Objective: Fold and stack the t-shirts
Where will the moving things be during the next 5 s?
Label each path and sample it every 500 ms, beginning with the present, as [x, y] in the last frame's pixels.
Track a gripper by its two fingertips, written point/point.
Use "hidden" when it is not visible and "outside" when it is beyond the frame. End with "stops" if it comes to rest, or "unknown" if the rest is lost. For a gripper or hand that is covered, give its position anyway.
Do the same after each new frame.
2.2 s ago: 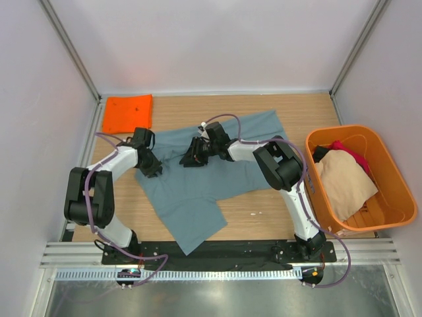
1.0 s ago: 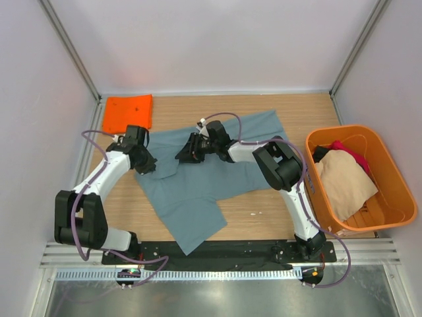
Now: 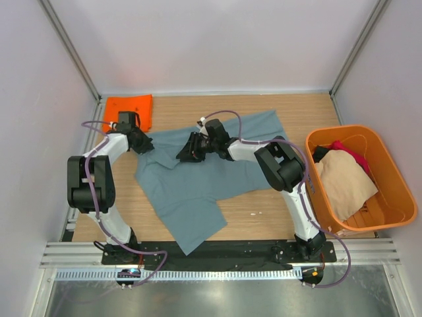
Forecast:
robot's left gripper: [152, 147]/[152, 147] [152, 143]/[152, 143] [152, 143]/[152, 143] [151, 143]/[151, 143] [151, 144]/[151, 144] [150, 146]/[150, 146] [150, 147]/[150, 147] [149, 157]/[149, 157] [150, 170]/[150, 170] [151, 184]/[151, 184] [136, 173]/[142, 167]
robot's right gripper: [177, 158]/[180, 161] [174, 160]/[178, 162] [170, 147]/[174, 150] [171, 156]/[178, 154] [169, 162]/[176, 158] [167, 152]/[171, 150] [172, 156]/[172, 156] [174, 163]/[174, 163] [189, 177]/[189, 177] [188, 177]/[188, 177] [200, 170]/[207, 168]

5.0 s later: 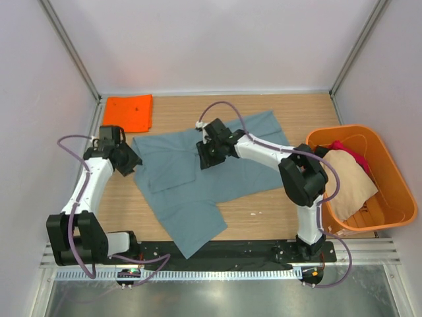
blue-grey t-shirt: [210, 173] [210, 173] [210, 173] [210, 171] [210, 171] [209, 171] [200, 170] stops
robot's left gripper: [135, 170]/[141, 164] [144, 147]/[148, 142] [146, 149]/[150, 144] [138, 150]/[143, 145] [137, 144]/[146, 137] [141, 170]/[149, 164] [126, 165]/[136, 159] [141, 203]/[150, 197] [146, 224]/[154, 218] [145, 224]/[152, 218] [148, 217]/[148, 217]
robot's right gripper: [203, 167]/[210, 164] [249, 112]/[255, 113] [264, 117]/[269, 118] [265, 111]/[272, 113] [266, 117]/[278, 119] [252, 147]/[265, 148] [259, 166]/[273, 167] [262, 171]/[276, 172] [264, 172]/[277, 174] [267, 172]/[280, 174] [268, 171]/[281, 173]

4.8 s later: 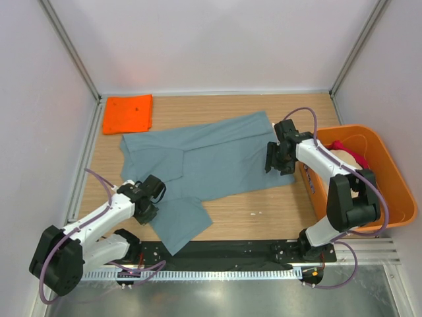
robot's left gripper: [148, 220]/[149, 219] [145, 218]/[145, 218] [136, 213]/[139, 209] [143, 222]/[151, 213] [147, 219]/[147, 218] [142, 210]/[142, 210] [134, 212]/[134, 212] [134, 212]/[134, 212] [134, 210]/[134, 210] [135, 209]/[135, 209] [134, 204]/[134, 204]
robot's right gripper: [267, 171]/[281, 174] [268, 171]/[281, 173] [272, 173]/[285, 176] [271, 174]/[284, 176] [271, 174]/[283, 177] [271, 175]/[283, 177] [276, 181]/[287, 185] [282, 185]/[291, 189] [283, 189]/[288, 191] [284, 191]/[284, 191] [284, 179]/[284, 179]

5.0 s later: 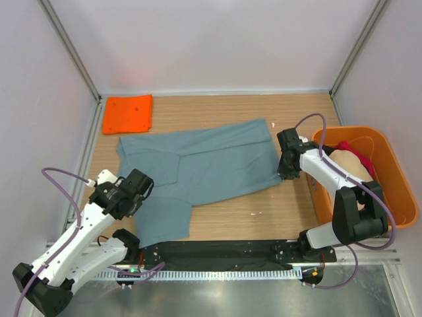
blue-grey t-shirt: [193, 173] [191, 166] [192, 162] [193, 158] [193, 154] stops
robot's left gripper: [133, 204]/[133, 204] [131, 188]/[131, 188] [132, 163]/[132, 163] [129, 157]/[129, 157] [133, 151]/[133, 151] [133, 154]/[133, 154] [127, 155]/[132, 151] [151, 150]/[156, 146] [185, 161]/[190, 159] [179, 159]/[185, 156] [133, 163]/[143, 156]
robot's right gripper: [284, 178]/[285, 178] [278, 160]/[278, 160] [274, 148]/[274, 148] [275, 144]/[275, 144] [273, 141]/[273, 141] [272, 139]/[272, 139] [270, 137]/[279, 139] [275, 141]/[285, 144] [274, 146]/[281, 148] [273, 148]/[281, 151] [265, 139]/[273, 145]

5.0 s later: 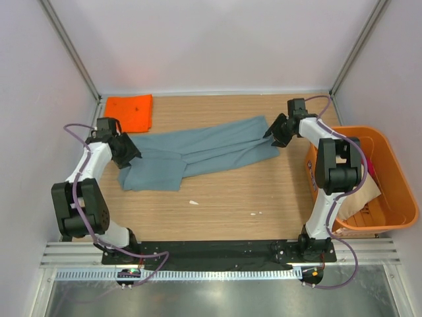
robot's left gripper: [132, 164]/[141, 157] [134, 167]/[141, 162] [137, 164]/[141, 160] [139, 160]/[139, 160] [135, 155]/[135, 155] [128, 155]/[128, 155] [133, 187]/[133, 187] [133, 183]/[133, 183] [132, 169]/[132, 169] [133, 164]/[133, 164] [134, 163]/[134, 163]
robot's right gripper: [265, 137]/[272, 144] [264, 138]/[272, 145] [263, 139]/[270, 145] [263, 138]/[270, 144] [267, 138]/[269, 139] [272, 143]/[272, 143] [277, 164]/[277, 164] [279, 163]/[279, 163] [274, 143]/[274, 143] [270, 135]/[270, 135] [266, 133]/[270, 136]

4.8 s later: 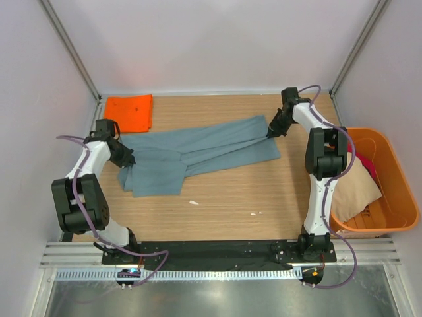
robot's left gripper: [134, 163]/[134, 163] [129, 164]/[136, 156] [130, 170]/[137, 163] [128, 199]/[133, 193] [130, 201]/[135, 195] [133, 200]/[136, 196] [136, 196]/[136, 196] [130, 164]/[130, 164] [131, 152]/[131, 152] [135, 137]/[135, 137] [133, 143]/[133, 143]
robot's right gripper: [268, 137]/[269, 137] [268, 125]/[275, 129] [202, 145]/[209, 148] [182, 190]/[190, 190] [181, 191]/[189, 191] [174, 192]/[182, 191] [177, 192]/[177, 192] [174, 172]/[174, 172] [177, 145]/[177, 145] [179, 138]/[181, 138] [174, 137]/[179, 138]

